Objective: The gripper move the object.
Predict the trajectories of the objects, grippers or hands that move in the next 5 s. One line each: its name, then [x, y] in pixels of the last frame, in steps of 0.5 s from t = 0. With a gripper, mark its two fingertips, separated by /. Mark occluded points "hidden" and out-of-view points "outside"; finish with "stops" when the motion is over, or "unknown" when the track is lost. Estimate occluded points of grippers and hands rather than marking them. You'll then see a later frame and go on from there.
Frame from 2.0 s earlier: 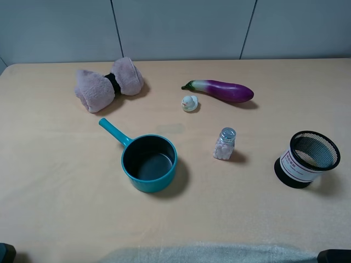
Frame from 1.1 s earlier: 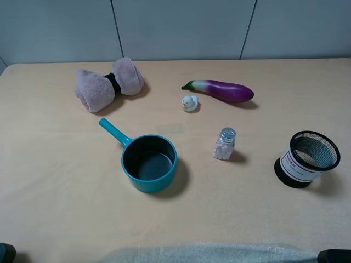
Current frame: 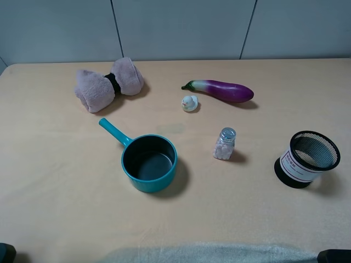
black robot gripper: outside outside [13, 79]/[0, 77] [40, 66]/[2, 59] [78, 60]/[48, 43] [111, 80]/[97, 61] [115, 84]/[103, 65] [117, 83]/[106, 66] [120, 82]/[105, 65] [123, 81]/[104, 65] [122, 87]/[104, 70]

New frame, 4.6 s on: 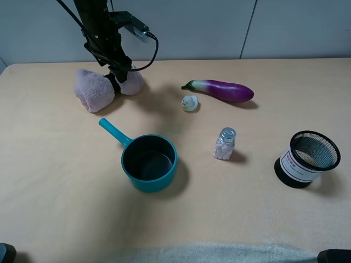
rolled lilac towel with black band: [109, 84] [109, 84] [109, 84] [109, 85] [109, 86] [111, 80] [123, 49] [145, 35] [172, 44] [202, 58] [231, 71]
black robot gripper: [123, 81]/[104, 65] [122, 88]/[104, 71] [120, 96]/[104, 77] [119, 101]/[106, 83] [117, 98]/[109, 88] [119, 93]/[111, 83] [131, 63]/[123, 53] [153, 51]/[145, 41] [179, 60]/[172, 49] [207, 76]/[199, 65] [233, 92]/[225, 79]

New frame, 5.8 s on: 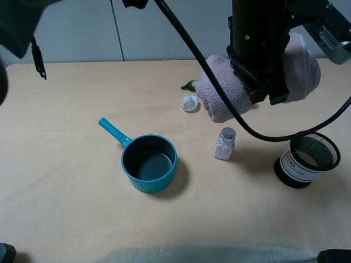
rolled lilac towel with black band: [258, 78] [272, 75] [272, 80] [258, 73] [247, 79] [241, 92] [236, 103] [234, 108] [231, 111] [229, 114] [229, 116]
black robot gripper: [258, 101]/[248, 88] [272, 98]/[262, 85] [271, 100]/[261, 88] [259, 91]/[250, 79] [248, 96]/[239, 85] [243, 108]/[234, 96] [238, 117]/[230, 106] [235, 122]/[228, 111] [237, 125]/[225, 106] [239, 126]/[220, 99] [242, 116]/[220, 87]

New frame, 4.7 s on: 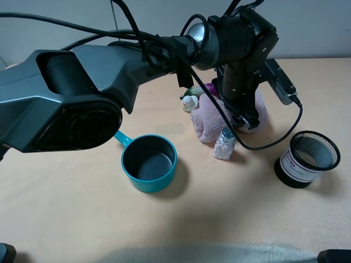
black robot gripper: [240, 127]/[219, 96] [243, 109]/[221, 81] [251, 86]/[226, 58] [267, 60]/[234, 34] outside [206, 2]/[170, 0] [83, 33]/[43, 15] outside outside outside outside

